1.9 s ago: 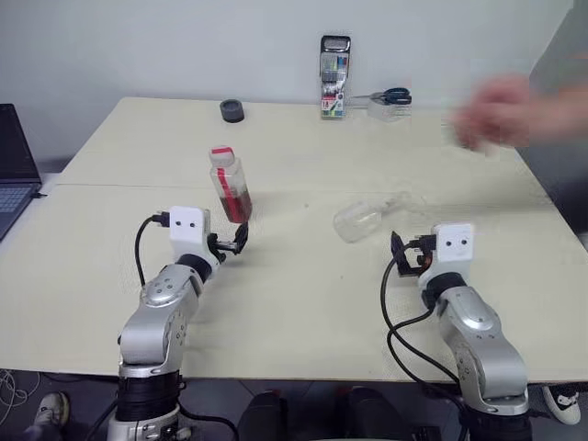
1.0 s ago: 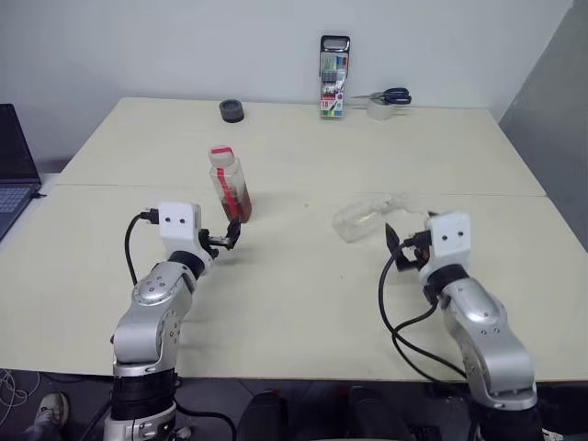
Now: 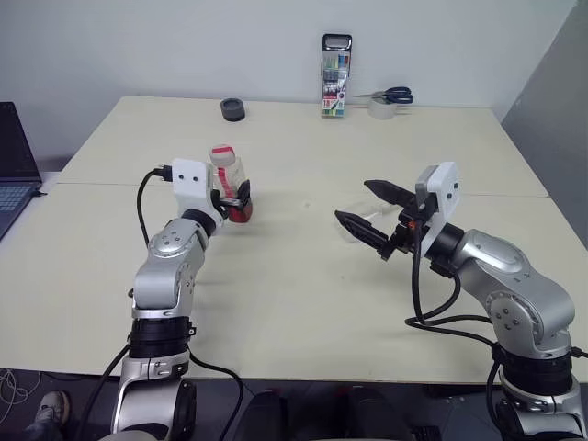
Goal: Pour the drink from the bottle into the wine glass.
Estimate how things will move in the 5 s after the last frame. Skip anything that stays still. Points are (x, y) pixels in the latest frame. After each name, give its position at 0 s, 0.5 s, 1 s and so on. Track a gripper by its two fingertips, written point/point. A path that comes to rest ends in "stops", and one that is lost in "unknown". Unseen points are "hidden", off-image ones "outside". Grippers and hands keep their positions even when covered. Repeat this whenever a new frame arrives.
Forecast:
clear bottle with red stripe: (231, 186) (231, 186) (234, 186) (264, 186) (306, 211) (319, 215) (321, 216) (324, 228) (327, 233) (327, 228) (327, 222)
white bottle cap with red stripe: (222, 154) (222, 154) (225, 154) (263, 154) (310, 173) (323, 178) (326, 177) (328, 189) (331, 193) (331, 188) (330, 182)
left gripper: (202, 179)/(248, 180) (208, 176)/(254, 178) (215, 169)/(244, 169) (254, 166)/(278, 173) (304, 183)/(323, 202) (318, 187)/(336, 208) (320, 186)/(338, 207) (328, 199)/(341, 223) (335, 205)/(345, 231) (333, 199)/(345, 223) (331, 194)/(345, 215)
right gripper: (334, 211)/(364, 182) (338, 212)/(369, 186) (340, 210)/(371, 184) (326, 194)/(360, 168) (304, 179)/(340, 151) (293, 182)/(328, 157) (303, 177)/(326, 160) (311, 192)/(321, 171) (317, 204)/(324, 175) (315, 192)/(327, 170) (312, 181)/(331, 165)

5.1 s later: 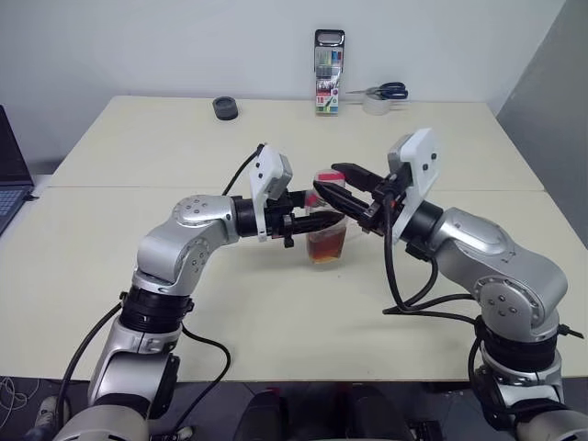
clear bottle with red stripe: (327, 222) (323, 240) (319, 235) (322, 230) (317, 234) (313, 237) (320, 227) stops
white bottle cap with red stripe: (330, 182) (326, 200) (322, 196) (324, 189) (320, 192) (316, 195) (322, 187) stops
left gripper: (331, 194)/(345, 215) (331, 212)/(340, 239) (327, 208)/(336, 233) (327, 202)/(338, 226) (325, 206)/(335, 231) (322, 209)/(331, 236) (326, 200)/(338, 224) stops
right gripper: (312, 181)/(331, 165) (315, 216)/(324, 181) (318, 216)/(338, 178) (300, 195)/(331, 162) (303, 202)/(321, 171) (305, 210)/(311, 179) (321, 217)/(344, 179) (305, 193)/(335, 158) (314, 200)/(344, 163) (310, 192)/(339, 157) (311, 190)/(340, 155)

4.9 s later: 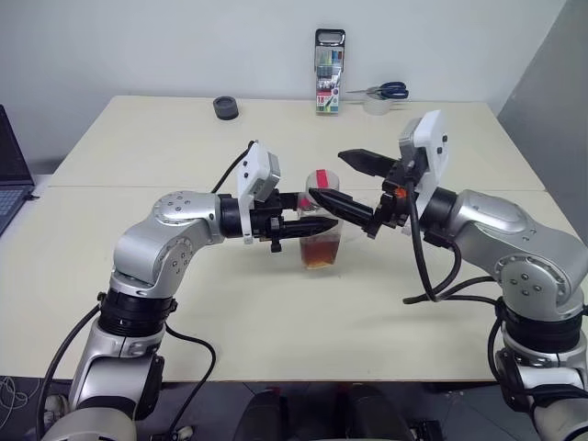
clear bottle with red stripe: (321, 226) (320, 226) (319, 225) (318, 225) (319, 226) (321, 228) (322, 228) (320, 248) (324, 238) (321, 239) (328, 230)
white bottle cap with red stripe: (322, 185) (322, 186) (322, 185) (321, 185) (322, 186) (324, 187) (325, 187) (324, 208) (330, 198) (347, 153) (416, 223)
left gripper: (326, 198)/(338, 221) (325, 199)/(337, 222) (324, 198)/(336, 221) (324, 198)/(336, 221) (325, 199)/(338, 223) (327, 200)/(340, 224) (328, 201)/(341, 225) (329, 222)/(337, 251) (333, 213)/(342, 241) (330, 215)/(339, 240) (332, 205)/(346, 227)
right gripper: (308, 189)/(337, 154) (322, 193)/(350, 157) (311, 199)/(340, 162) (313, 197)/(342, 161) (319, 197)/(349, 161) (297, 202)/(326, 164) (299, 190)/(318, 167) (302, 217)/(307, 189) (308, 206)/(314, 179) (324, 161)/(334, 135) (398, 218)/(421, 211)

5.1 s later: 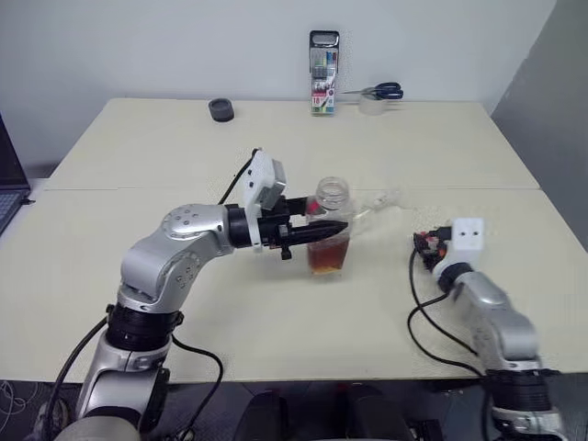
clear bottle with red stripe: (330, 227) (328, 221) (311, 183) (210, 143) (201, 170) (202, 179) (203, 184) stops
left gripper: (333, 202)/(348, 224) (331, 196)/(347, 219) (308, 154)/(329, 175) (190, 126)/(221, 125) (182, 152)/(210, 151) (177, 161)/(217, 160) (177, 184)/(223, 184) (202, 226)/(245, 234) (267, 213)/(292, 246) (269, 212)/(293, 243) (276, 212)/(300, 243)
right gripper: (415, 235)/(441, 232) (413, 228)/(452, 228) (367, 209)/(397, 181) (315, 191)/(340, 153) (312, 190)/(338, 152) (313, 186)/(340, 149) (320, 190)/(347, 155) (355, 220)/(382, 189) (409, 223)/(426, 187) (392, 217)/(395, 184) (385, 209)/(385, 176)

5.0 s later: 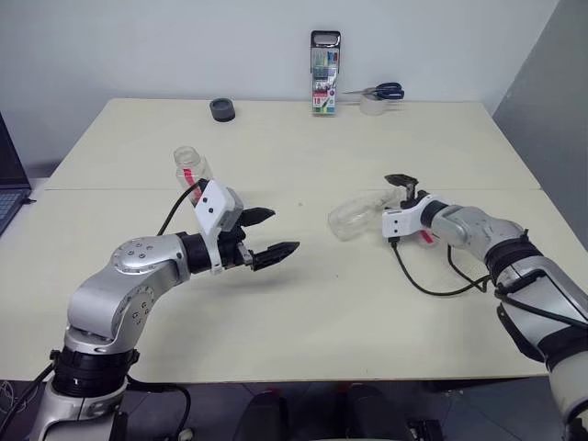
clear bottle with red stripe: (200, 186) (200, 186) (187, 189) (202, 185) stops
clear wine glass: (366, 213) (364, 210) (329, 168) (300, 153) (299, 175) (299, 185) stops
left gripper: (276, 212)/(300, 243) (277, 208)/(302, 238) (250, 244)/(281, 270) (208, 244)/(250, 258) (208, 244)/(250, 258) (210, 241)/(252, 255) (219, 235)/(260, 248) (181, 221)/(224, 221) (174, 210)/(220, 211) (183, 195)/(227, 197) (187, 184)/(228, 185)
right gripper: (385, 209)/(385, 176) (383, 202)/(380, 190) (343, 175)/(347, 167) (294, 185)/(304, 181) (294, 203)/(305, 199) (295, 209)/(305, 204) (292, 225)/(329, 210) (324, 243)/(348, 206) (315, 230)/(342, 192) (316, 222)/(345, 187) (318, 217)/(348, 182)

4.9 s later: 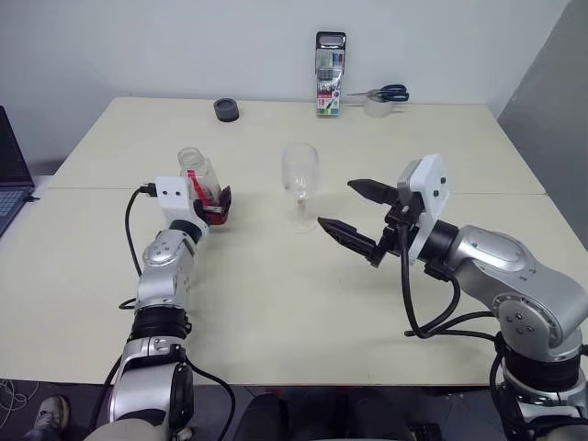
clear bottle with red stripe: (203, 186) (207, 183) (228, 143) (244, 129) (250, 124) (252, 121) (252, 113) (251, 109) (249, 106) (247, 103) (243, 101)
left gripper: (186, 185)/(229, 186) (193, 182)/(223, 183) (218, 127)/(250, 146) (236, 105)/(256, 139) (249, 101)/(256, 137) (254, 99)/(256, 135) (254, 89)/(253, 128) (253, 86)/(252, 125) (251, 84)/(250, 123) (249, 81)/(248, 120) (236, 87)/(263, 111)
right gripper: (317, 218)/(347, 183) (322, 212)/(353, 177) (324, 194)/(359, 165) (321, 196)/(356, 168) (316, 200)/(351, 171) (317, 192)/(354, 165) (318, 190)/(355, 164) (317, 187)/(354, 160) (316, 187)/(354, 160) stops

